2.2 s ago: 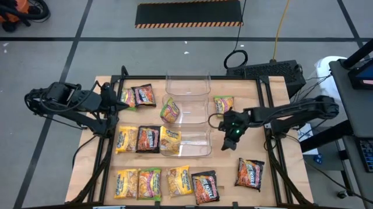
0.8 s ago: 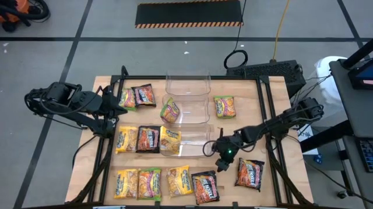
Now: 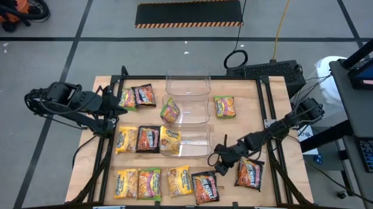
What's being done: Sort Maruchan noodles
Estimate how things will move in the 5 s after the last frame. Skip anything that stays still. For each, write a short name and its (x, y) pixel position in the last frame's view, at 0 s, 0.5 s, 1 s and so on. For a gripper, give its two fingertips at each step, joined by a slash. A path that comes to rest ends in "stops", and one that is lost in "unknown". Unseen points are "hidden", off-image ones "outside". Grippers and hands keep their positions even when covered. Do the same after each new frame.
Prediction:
robot's right gripper: (215, 172)/(217, 170) (214, 176)/(216, 174) (208, 178)/(210, 177) (215, 177)/(216, 176) (213, 172)/(214, 171) (213, 172)/(214, 171) (213, 174)/(214, 173) (212, 175)/(213, 174) (214, 174)/(215, 173) (211, 173)/(212, 173) (209, 175)/(210, 174)

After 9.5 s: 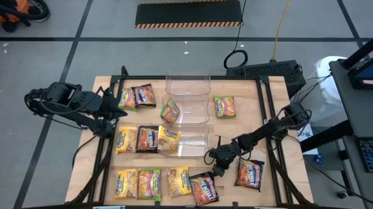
robot's left gripper: (128, 115)/(128, 116) (128, 115)/(128, 116) (128, 115)/(128, 116) (128, 115)/(128, 116) (128, 115)/(128, 116) (128, 115)/(128, 116) (131, 115)/(131, 116) (146, 123)/(146, 124) (164, 133)/(164, 134) (177, 138)/(177, 139) (181, 140)/(180, 141)
robot's right gripper: (214, 175)/(215, 174) (215, 174)/(216, 173) (218, 175)/(219, 174) (213, 174)/(213, 173) (213, 174)/(214, 173) (214, 174)/(215, 173) (211, 172)/(212, 171) (210, 166)/(210, 165) (223, 149)/(222, 147) (227, 150)/(226, 148) (228, 151)/(227, 149)

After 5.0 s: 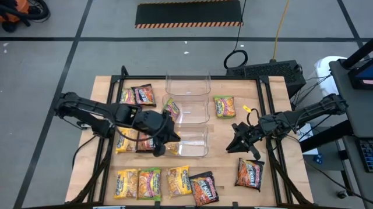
robot's left gripper: (181, 140)/(180, 141) (184, 137)/(183, 141) (190, 149)/(189, 153) (187, 178)/(187, 181) (186, 184)/(186, 188) (171, 194)/(171, 198) (159, 208)/outside (159, 188)/(161, 191) (152, 169)/(153, 172) (153, 165)/(153, 169) (150, 164)/(151, 167)
robot's right gripper: (228, 151)/(227, 149) (229, 150)/(228, 148) (242, 144)/(240, 142) (249, 142)/(247, 140) stops

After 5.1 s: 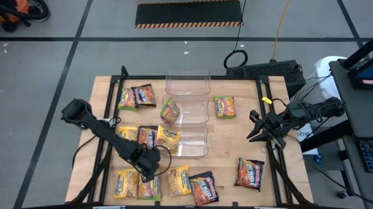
clear plastic bin: (182, 141) (182, 141) (182, 141) (182, 141) (182, 141) (182, 141) (181, 140) (179, 144) (181, 154) (181, 153) (182, 151)
yellow noodle packet: (168, 140) (168, 140) (168, 140) (168, 140) (168, 140) (167, 140) (167, 140) (167, 142) (171, 149) (171, 149) (174, 150)
robot's left gripper: (150, 165)/(151, 168) (151, 166)/(151, 168) (153, 167)/(153, 169) (153, 167)/(153, 169) (153, 167)/(153, 169) (156, 168)/(156, 171) (155, 170)/(156, 173) (153, 170)/(153, 172) (152, 171)/(152, 171) (153, 172)/(153, 172) (155, 173)/(155, 173)

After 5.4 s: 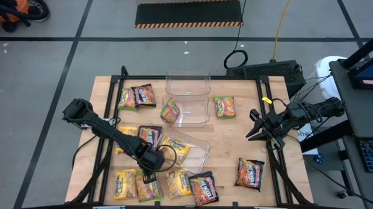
green and pink noodle packet: (149, 185) (145, 177) (144, 173) (143, 170) (140, 158) (138, 141) (157, 130) (176, 119) (177, 106) (178, 99) (179, 106)
robot's left gripper: (151, 172)/(151, 172) (148, 170)/(148, 170) (143, 165)/(143, 165) (145, 161)/(145, 161) (145, 154)/(145, 154) (145, 146)/(145, 146) (152, 134)/(152, 134) (170, 120)/(170, 120) (180, 101)/(180, 101) (180, 97)/(180, 97) (177, 104)/(177, 104)

